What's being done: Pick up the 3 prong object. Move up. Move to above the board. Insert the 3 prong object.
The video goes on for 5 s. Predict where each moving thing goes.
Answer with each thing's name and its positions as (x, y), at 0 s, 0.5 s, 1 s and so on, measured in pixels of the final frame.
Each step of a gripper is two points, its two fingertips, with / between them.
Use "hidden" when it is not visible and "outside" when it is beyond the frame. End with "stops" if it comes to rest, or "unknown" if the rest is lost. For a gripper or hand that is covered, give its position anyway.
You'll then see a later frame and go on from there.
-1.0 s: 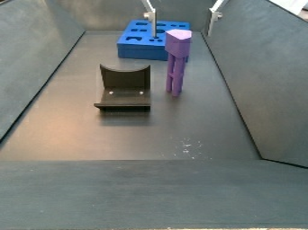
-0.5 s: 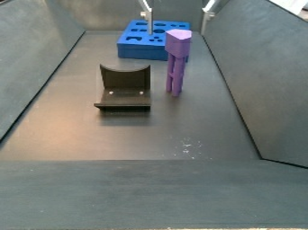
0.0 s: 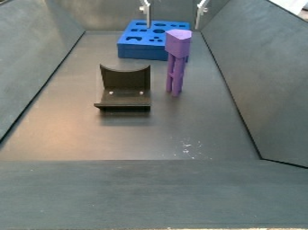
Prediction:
purple three-prong peg: (177, 60) (177, 60) (177, 60) (177, 60) (178, 60) (178, 59) (179, 54) (183, 34) (191, 15) (194, 1) hidden
gripper: (152, 26)/(192, 28) (155, 32)/(194, 33) (157, 44)/(194, 45) (159, 50)/(195, 52) (169, 51)/(185, 52) (169, 51)/(186, 52) (169, 46)/(186, 47) (173, 25)/(191, 26) outside outside outside

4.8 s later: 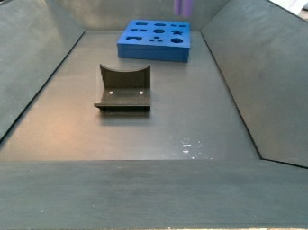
purple three-prong peg: hidden hidden hidden hidden hidden (156, 7) (158, 11) (159, 14) (157, 17) (157, 23) (157, 30)
gripper: outside outside outside outside outside outside outside (153, 1)/outside (150, 2)/(160, 0) (150, 12)/(160, 9) (151, 21)/(160, 18)

